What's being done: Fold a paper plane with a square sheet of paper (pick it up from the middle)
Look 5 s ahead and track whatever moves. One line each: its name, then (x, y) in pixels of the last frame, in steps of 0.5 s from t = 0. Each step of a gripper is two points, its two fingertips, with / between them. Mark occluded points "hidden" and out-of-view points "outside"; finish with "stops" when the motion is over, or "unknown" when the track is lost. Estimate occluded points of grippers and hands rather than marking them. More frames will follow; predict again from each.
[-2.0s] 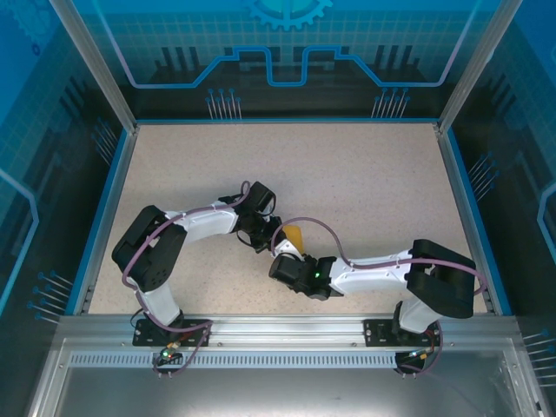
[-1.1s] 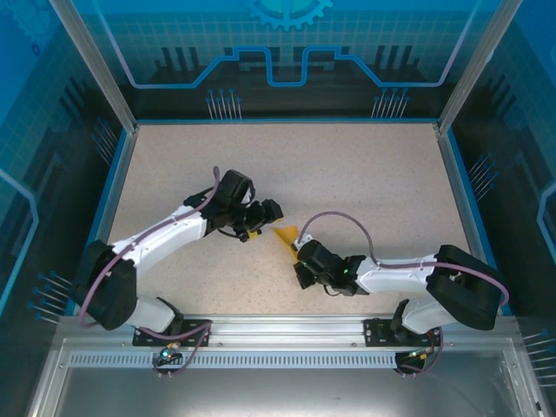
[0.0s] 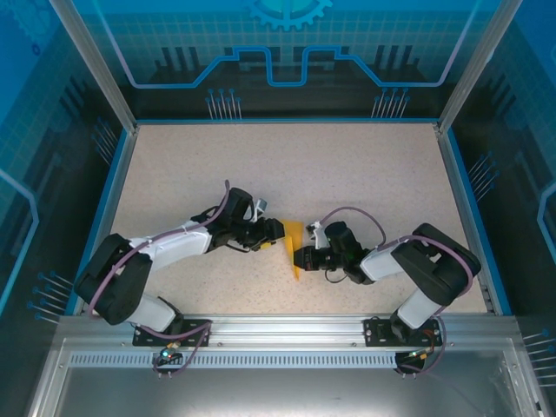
robot's left gripper: (275, 241)/(285, 236) (286, 242)/(296, 237) (282, 234)/(300, 224) (278, 241)/(294, 233) (284, 239)/(285, 239) (285, 238)/(286, 237) (286, 238)/(286, 237) (285, 238)/(286, 238) (268, 230)/(289, 219) (265, 235)/(280, 226) (274, 236)/(284, 229)

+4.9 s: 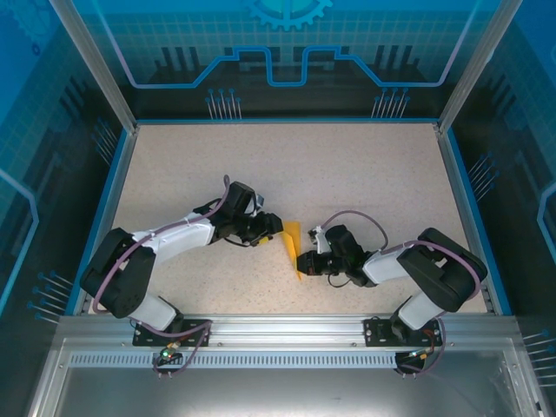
robot's left gripper: (272, 237)/(282, 231) (284, 237)/(293, 232) (290, 243)/(298, 239) (291, 242)/(300, 237) (291, 233)/(302, 229) (295, 243)/(306, 239) stops

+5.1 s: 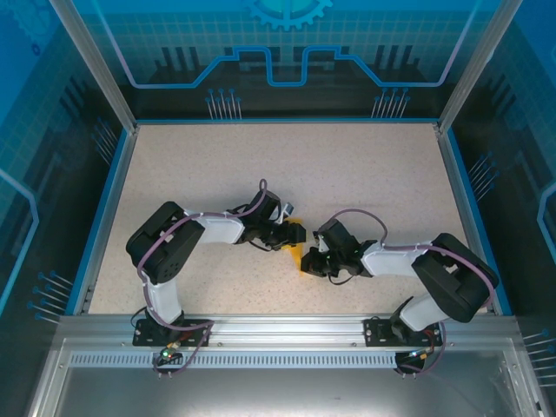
robot's right gripper: (302, 268)/(303, 269) (301, 258)/(302, 259) (296, 261)/(296, 261) (300, 267)/(302, 267) (296, 262)/(297, 263) (300, 270)/(302, 271) (302, 269)/(305, 269) (295, 265)/(298, 266) (307, 274)/(310, 275) (293, 254)/(295, 255) (296, 259)/(298, 260)

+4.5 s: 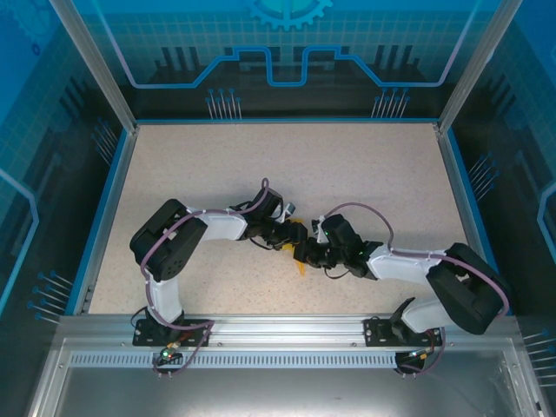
robot's left gripper: (296, 246)/(307, 242) (297, 246)/(307, 242) (297, 246)/(306, 242) (297, 246)/(306, 242) (297, 246)/(306, 242) (296, 244)/(306, 240) (294, 225)/(301, 223) (295, 235)/(299, 234) (294, 237)/(298, 237) (291, 228)/(295, 227) (285, 220)/(289, 219)
robot's right gripper: (293, 254)/(295, 255) (296, 259)/(298, 260) (295, 258)/(296, 259) (300, 262)/(301, 263) (295, 257)/(296, 258) (299, 263)/(299, 263) stops

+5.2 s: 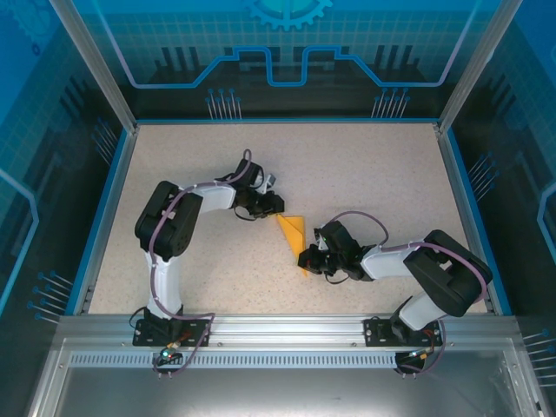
robot's left gripper: (279, 213)/(284, 211) (277, 199)/(282, 198) (291, 234)/(297, 233) (284, 230)/(289, 228) (276, 216)/(282, 213) (292, 229)/(299, 227) (293, 244)/(300, 241) (294, 244)/(300, 241) (294, 244)/(301, 241) (284, 226)/(303, 221) (277, 241)/(295, 237)
robot's right gripper: (299, 264)/(299, 264) (298, 263)/(298, 263) (298, 263)/(298, 263) (298, 264)/(298, 264) (299, 264)/(299, 264) (298, 263)/(298, 263) (298, 264)/(299, 265) (303, 272)/(305, 273) (315, 275)/(318, 276) (329, 264)/(338, 268) (325, 263)/(336, 266)

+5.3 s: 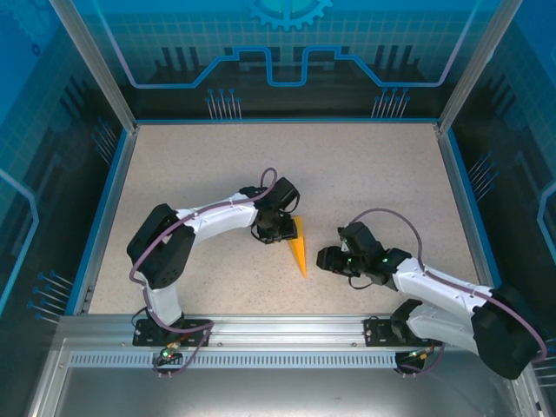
orange folded paper: (295, 238) (292, 242) (292, 242) (291, 242) (290, 242) (290, 241) (290, 236) (290, 233) (292, 231) (294, 215) (294, 211)
robot's left gripper: (279, 240)/(291, 238) (273, 245)/(278, 244) (272, 245)/(276, 244) (272, 245)/(276, 244) (271, 244)/(276, 243) (266, 246)/(271, 245) (236, 232)/(243, 230) (225, 234)/(233, 231) (224, 236)/(232, 232) (223, 236)/(231, 233) (217, 236)/(225, 232)
robot's right gripper: (319, 260)/(330, 263) (307, 254)/(319, 256) (292, 247)/(305, 248) (286, 251)/(299, 251) (287, 253)/(295, 252) (293, 253)/(298, 252) (291, 237)/(293, 237) (291, 243)/(296, 243) (290, 244)/(294, 244) (297, 223)/(299, 224) (294, 224)/(297, 224)

